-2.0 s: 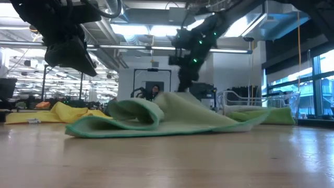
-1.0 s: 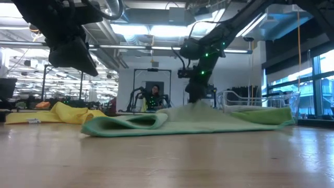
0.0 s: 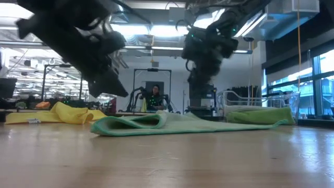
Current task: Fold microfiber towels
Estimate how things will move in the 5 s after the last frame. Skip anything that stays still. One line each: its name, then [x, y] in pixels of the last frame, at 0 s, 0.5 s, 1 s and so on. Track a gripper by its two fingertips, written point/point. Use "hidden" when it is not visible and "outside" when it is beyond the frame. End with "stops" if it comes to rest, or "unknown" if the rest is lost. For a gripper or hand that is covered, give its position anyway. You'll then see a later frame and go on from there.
light green microfiber towel: [183, 124] [182, 124] [183, 125] [189, 126] [190, 126] [194, 127] [214, 135] [217, 135] stops
robot's left gripper: [123, 89]/[127, 96] [130, 101]/[132, 107] [111, 118]/[112, 125] [110, 101]/[110, 110] [120, 102]/[116, 104] [108, 126]/[104, 132] [88, 118]/[84, 125] [94, 107]/[90, 112] [103, 100]/[101, 103] [146, 42]/[146, 40] [150, 13]/[145, 3]
robot's right gripper: [193, 85]/[192, 88] [216, 125]/[214, 125] [229, 137]/[227, 138] [242, 139]/[240, 139] [242, 139]/[239, 139] [244, 139]/[241, 140] [298, 139]/[293, 142] [260, 111]/[256, 112] [242, 66]/[237, 69] [219, 46]/[213, 48] [161, 76]/[156, 76]

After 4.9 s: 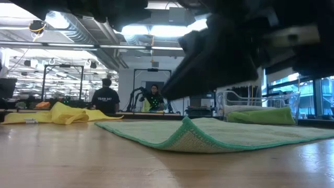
light green microfiber towel: [217, 135] [217, 135] [217, 135] [217, 135] [215, 133] [200, 131] [192, 122] [225, 120] [243, 122] [246, 124] [248, 122]
robot's left gripper: [152, 14]/[148, 5] [147, 3]/outside [148, 2]/outside [149, 9]/outside [149, 9]/outside [150, 13]/[145, 4] [150, 12]/[145, 4] [150, 12]/[145, 4] [150, 16]/[145, 8] [137, 75]/[134, 70] [125, 90]/[122, 81]
robot's right gripper: [171, 96]/[167, 94] [161, 45]/[157, 57] [189, 142]/[179, 128] [195, 145]/[190, 137] [187, 136]/[187, 136] [181, 122]/[180, 122] [175, 85]/[175, 85] [256, 66]/[256, 66] [289, 78]/[288, 78] [311, 85]/[309, 85] [333, 79]/[330, 79]

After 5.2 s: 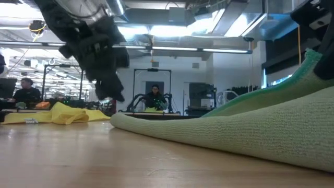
light green microfiber towel: [248, 122] [248, 121] [248, 121] [248, 121] [248, 121] [249, 121] [249, 121] [248, 122] [247, 122] [244, 122] [240, 123]
robot's left gripper: [123, 101]/[122, 91] [122, 119]/[123, 109] [125, 120]/[125, 110] [131, 121]/[132, 114] [120, 127]/[121, 118] [131, 123]/[132, 113] [136, 121]/[137, 114] [134, 124]/[133, 119] [126, 130]/[125, 127] [126, 129]/[125, 129] [127, 126]/[126, 127]
robot's right gripper: [333, 77]/[330, 77] [333, 75]/[330, 75] [333, 74]/[330, 75] [333, 74]/[330, 75] [333, 75]/[330, 75] [333, 75]/[330, 75] [333, 75]/[330, 75] [333, 75]/[330, 76] outside outside outside

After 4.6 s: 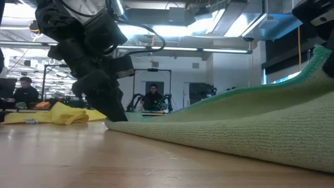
light green microfiber towel: [243, 122] [240, 123] [236, 125] [230, 127] [238, 105] [240, 98] [221, 96] [219, 96] [223, 102] [224, 106] [223, 105]
robot's left gripper: [126, 129]/[125, 129] [127, 126]/[126, 127] [115, 131]/[115, 131] [113, 121]/[112, 121] [118, 110]/[118, 110] [126, 85]/[126, 85] [88, 128]/[87, 128] [88, 131]/[84, 132] [91, 128]/[82, 131] [99, 120]/[93, 122] [141, 74]/[127, 70]

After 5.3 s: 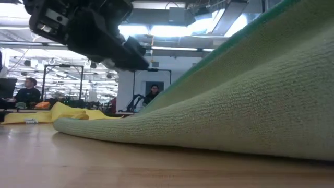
light green microfiber towel: [222, 99] [221, 97] [219, 93] [221, 91] [217, 92] [216, 91] [219, 94] stops
robot's left gripper: [146, 67]/[127, 58] [172, 101]/[151, 96] [122, 137]/[99, 134] [119, 124]/[101, 122] [105, 129]/[86, 126] [100, 130]/[82, 128] [108, 115]/[91, 112] [110, 113]/[93, 111] [103, 124]/[86, 124] [106, 123]/[88, 123] [98, 123]/[90, 124]

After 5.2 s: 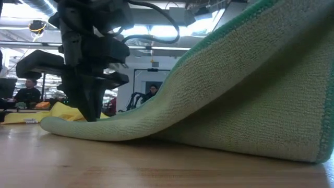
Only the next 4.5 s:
light green microfiber towel: [218, 95] [205, 81] [190, 73] [201, 94] [210, 115] [217, 122] [215, 125] [214, 129] [216, 130] [217, 131]
robot's left gripper: [95, 124]/[93, 124] [77, 106]/[77, 106] [67, 67]/[67, 67] [85, 73]/[85, 73] [121, 86]/[121, 86] [137, 93]/[137, 93] [139, 96]/[139, 96] [142, 107]/[142, 107] [147, 109]/[147, 109] [147, 114]/[147, 114]
robot's right gripper: outside outside outside outside outside outside outside [326, 121]/[325, 121] [325, 130]/[325, 130] [325, 134]/[325, 133]

